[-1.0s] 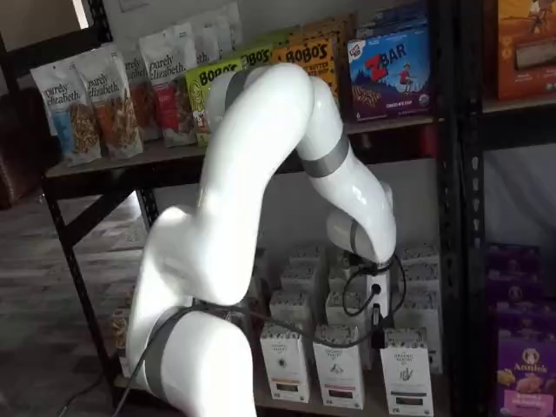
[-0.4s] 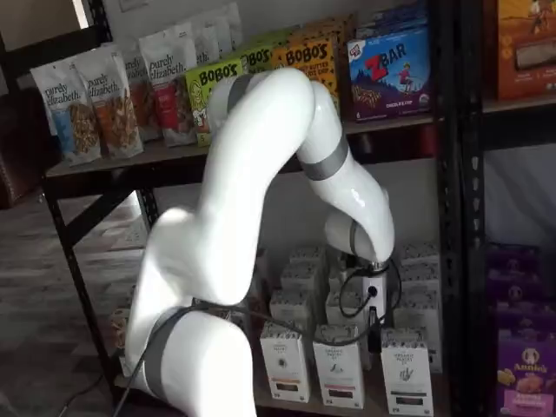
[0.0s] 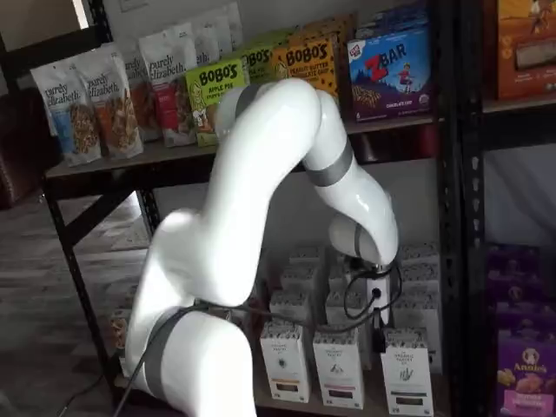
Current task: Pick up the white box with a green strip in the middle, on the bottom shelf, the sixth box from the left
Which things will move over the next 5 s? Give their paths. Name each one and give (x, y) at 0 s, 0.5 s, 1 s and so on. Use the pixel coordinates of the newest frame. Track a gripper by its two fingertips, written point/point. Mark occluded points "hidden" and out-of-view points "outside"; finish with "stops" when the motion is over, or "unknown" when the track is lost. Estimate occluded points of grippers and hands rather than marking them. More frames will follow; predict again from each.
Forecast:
white box with green strip: (407, 372) (407, 372) (407, 372) (407, 372) (407, 372) (407, 372) (406, 372) (403, 375) (401, 378) (392, 378) (380, 376)
gripper: (379, 349)/(381, 320) (386, 349)/(388, 321) (391, 350)/(392, 323) (395, 357)/(396, 330) (395, 361)/(396, 336) (395, 361)/(396, 339) (394, 360)/(395, 338) (393, 358)/(394, 342) (391, 360)/(391, 344) (375, 368)/(376, 350) (363, 361)/(364, 342)

